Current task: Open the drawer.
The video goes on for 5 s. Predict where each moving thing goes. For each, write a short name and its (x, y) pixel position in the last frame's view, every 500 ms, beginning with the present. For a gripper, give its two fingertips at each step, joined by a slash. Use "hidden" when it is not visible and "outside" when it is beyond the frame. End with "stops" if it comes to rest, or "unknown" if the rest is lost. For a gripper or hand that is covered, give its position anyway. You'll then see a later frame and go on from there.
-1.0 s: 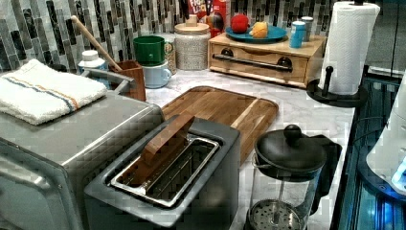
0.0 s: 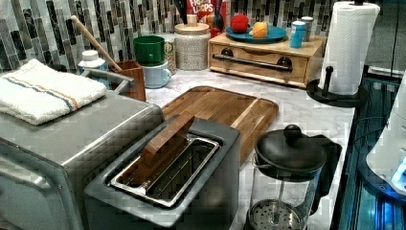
black robot gripper: (184, 22)/(217, 16) (202, 29)/(227, 21) (219, 35)/(238, 27) (226, 43)/(240, 34) (224, 53)/(237, 42) (225, 62)/(237, 50) (235, 68)/(245, 57) (238, 72)/(249, 61) (236, 73)/(248, 61) (234, 74)/(248, 62) (231, 75)/(247, 63)

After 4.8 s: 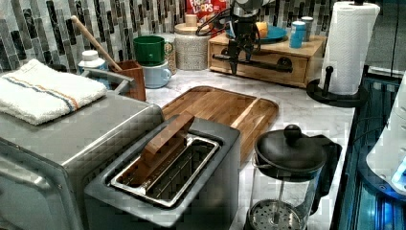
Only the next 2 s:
wooden drawer with black handle: (260, 62) (259, 62) (256, 65) (249, 72) (244, 76)
black robot gripper: (233, 74)/(248, 62) (228, 76)/(246, 63) (219, 80)/(239, 68) (205, 90)/(226, 78) (197, 96)/(218, 83)

